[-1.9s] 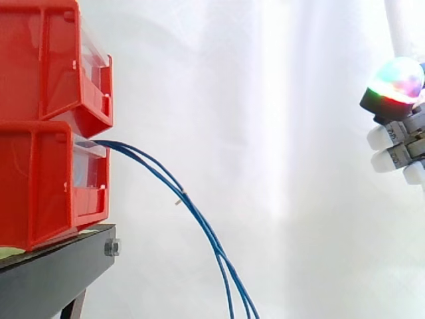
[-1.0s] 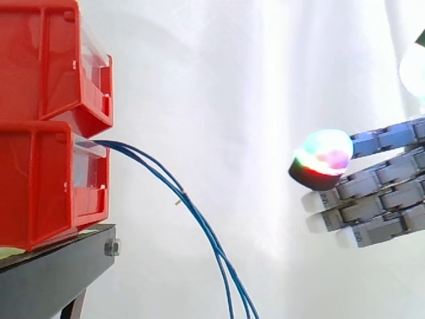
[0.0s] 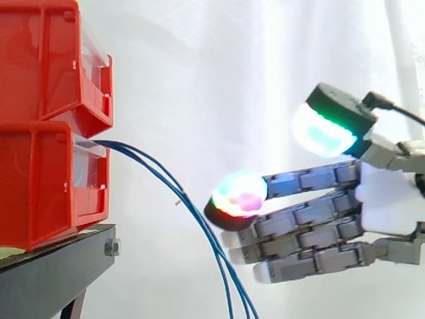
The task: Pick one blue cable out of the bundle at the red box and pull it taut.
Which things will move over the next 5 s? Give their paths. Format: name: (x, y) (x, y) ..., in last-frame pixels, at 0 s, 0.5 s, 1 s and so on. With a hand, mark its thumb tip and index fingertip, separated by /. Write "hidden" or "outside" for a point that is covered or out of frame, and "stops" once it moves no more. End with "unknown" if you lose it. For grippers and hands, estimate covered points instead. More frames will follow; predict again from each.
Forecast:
blue cable: (191, 207) (185, 209) (194, 207) (195, 207) (189, 208) (191, 207) (189, 208) (189, 208) (188, 208) (184, 209) (182, 210)
blue cable: (195, 206) (187, 207) (199, 207) (199, 207) (193, 207) (197, 205) (192, 206) (192, 207) (191, 207) (185, 207) (182, 207)
five-fingered robot hand: (313, 138)/(244, 188) (260, 181)/(193, 225) (238, 186)/(184, 227) (234, 182)/(183, 221) (226, 179)/(183, 217) (218, 163)/(173, 198) (209, 186)/(167, 212) (200, 182)/(161, 204) (196, 181)/(157, 200) (198, 197)/(159, 217) (201, 206)/(162, 226)

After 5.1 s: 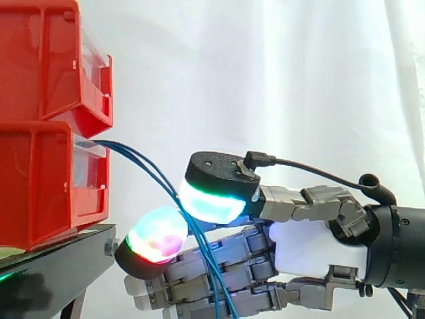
blue cable: (182, 210) (184, 209) (183, 210) (198, 207) (217, 198) (233, 190) (234, 188) (236, 187) (233, 187) (237, 186) (240, 185)
blue cable: (183, 207) (185, 207) (184, 207) (201, 206) (217, 195) (229, 184) (231, 183) (232, 181) (228, 180) (233, 178) (233, 177)
blue cable: (181, 208) (183, 208) (182, 208) (196, 204) (212, 193) (225, 184) (227, 182) (228, 181) (226, 179) (230, 178) (229, 176)
five-fingered robot hand: (202, 206)/(162, 227) (204, 205)/(165, 225) (208, 213)/(171, 231) (211, 197)/(176, 211) (214, 177)/(182, 195) (218, 159)/(188, 183) (219, 155)/(191, 181) (219, 150)/(193, 180) (218, 155)/(195, 178) (223, 137)/(195, 176) (217, 144)/(194, 174)

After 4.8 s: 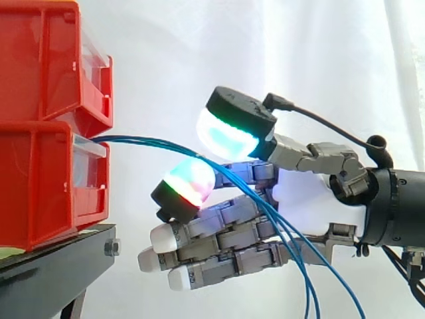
blue cable: (242, 186) (238, 183) (246, 178) (252, 175) (249, 174) (249, 173) (253, 170) (250, 170) (248, 171) (244, 171) (238, 172)
blue cable: (235, 177) (230, 175) (237, 170) (240, 165) (235, 164) (238, 163) (244, 161) (239, 161) (234, 161) stops
blue cable: (231, 177) (227, 175) (233, 170) (235, 163) (232, 161) (234, 162) (238, 161) (235, 161) (231, 161) stops
five-fingered robot hand: (218, 142)/(195, 175) (215, 148)/(194, 172) (223, 128)/(191, 165) (216, 125)/(191, 158) (210, 131)/(191, 156) (214, 124)/(189, 155) (219, 113)/(188, 153) (215, 119)/(189, 153) (212, 124)/(191, 152) (211, 128)/(190, 152) (214, 133)/(188, 150)

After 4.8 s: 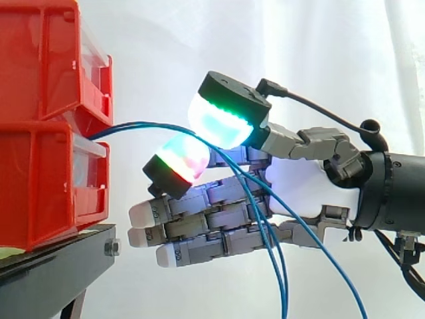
blue cable: (241, 171) (234, 174) (229, 176) (236, 179) (231, 179) (185, 196) (185, 198) (185, 198) (184, 198) stops
blue cable: (226, 159) (236, 160) (244, 160) (237, 158) (230, 158) (247, 159) (239, 158) (230, 154) (227, 151) (231, 152) (241, 153)
blue cable: (224, 159) (232, 158) (238, 158) (234, 159) (226, 158) (241, 155) (231, 151) (228, 153) (224, 150) (229, 151) (239, 152)
five-fingered robot hand: (211, 129)/(189, 151) (219, 137)/(187, 149) (224, 140)/(186, 148) (216, 119)/(185, 150) (212, 129)/(187, 151) (217, 124)/(187, 149) (206, 121)/(187, 146) (209, 119)/(191, 143) (211, 118)/(190, 140) (220, 127)/(185, 139) (218, 123)/(182, 139)

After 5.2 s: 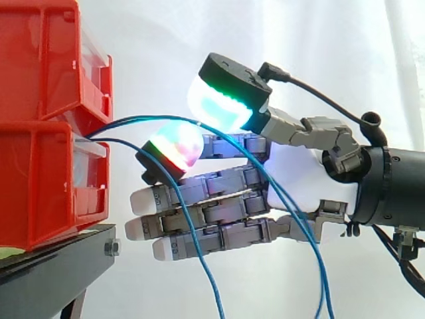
blue cable: (182, 200) (180, 201) (177, 201) (178, 201) (179, 201) (177, 201) (175, 202) stops
blue cable: (245, 153) (226, 152) (220, 152) (229, 153) (234, 153) (223, 152) (217, 151) (227, 152) (236, 151) (232, 148) (219, 149)
blue cable: (242, 151) (224, 150) (218, 149) (226, 150) (230, 151) (220, 149) (215, 148) (225, 150) (233, 148) (230, 146) (217, 147)
five-fingered robot hand: (210, 114)/(183, 138) (211, 120)/(183, 138) (216, 129)/(182, 139) (210, 122)/(184, 140) (207, 118)/(186, 140) (212, 125)/(184, 139) (215, 130)/(182, 139) (212, 122)/(178, 138) (209, 115)/(178, 136) (208, 113)/(181, 136) (208, 119)/(182, 136)

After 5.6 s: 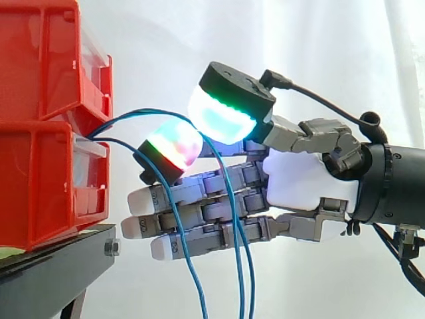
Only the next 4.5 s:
blue cable: (173, 203) (172, 203) (172, 203) (174, 202) (176, 202) (178, 202) (177, 202) (171, 204) (165, 205) (162, 207)
blue cable: (213, 148) (226, 147) (239, 146) (236, 144) (229, 143) (226, 142) (224, 142) (216, 142) stops
blue cable: (211, 146) (224, 146) (237, 146) (234, 145) (227, 143) (225, 142) (223, 142) (215, 141) stops
five-fingered robot hand: (211, 124)/(181, 136) (210, 115)/(183, 135) (208, 107)/(184, 134) (208, 107)/(186, 133) (208, 108)/(187, 131) (208, 108)/(187, 131) (209, 110)/(186, 131) (213, 117)/(183, 131) (215, 120)/(179, 130) (216, 121)/(177, 130)

